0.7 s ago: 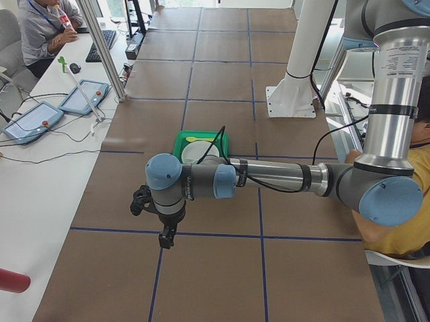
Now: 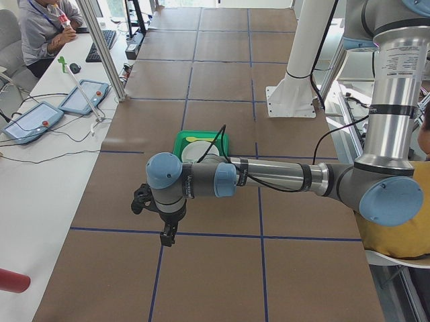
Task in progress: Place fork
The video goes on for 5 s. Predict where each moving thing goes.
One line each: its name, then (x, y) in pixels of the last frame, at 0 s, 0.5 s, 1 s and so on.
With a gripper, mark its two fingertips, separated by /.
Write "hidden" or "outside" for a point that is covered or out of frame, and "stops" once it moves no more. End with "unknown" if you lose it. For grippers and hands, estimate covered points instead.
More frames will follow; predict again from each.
robot's left gripper: (171, 242)/(181, 217) (174, 232)/(181, 207) (174, 201)/(181, 181) (184, 172)/(188, 155) (189, 164)/(192, 151) (194, 166)/(196, 154) (197, 166)/(199, 156) (199, 166)/(200, 157) (200, 165)/(201, 158) (199, 160)/(200, 157) (195, 162)/(196, 159)

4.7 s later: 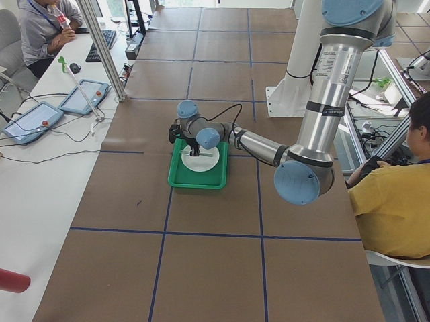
pale plastic fork: (197, 154) (197, 164) (196, 174) (196, 180) (196, 180) (196, 180) hidden hidden hidden hidden hidden
robot's left gripper: (196, 156)/(197, 154) (197, 169)/(197, 167) (197, 178)/(197, 175) (197, 183)/(197, 180) (196, 182)/(196, 177) (185, 180)/(186, 174) (167, 200)/(172, 187) (161, 229)/(169, 205) (170, 234)/(178, 209) stops

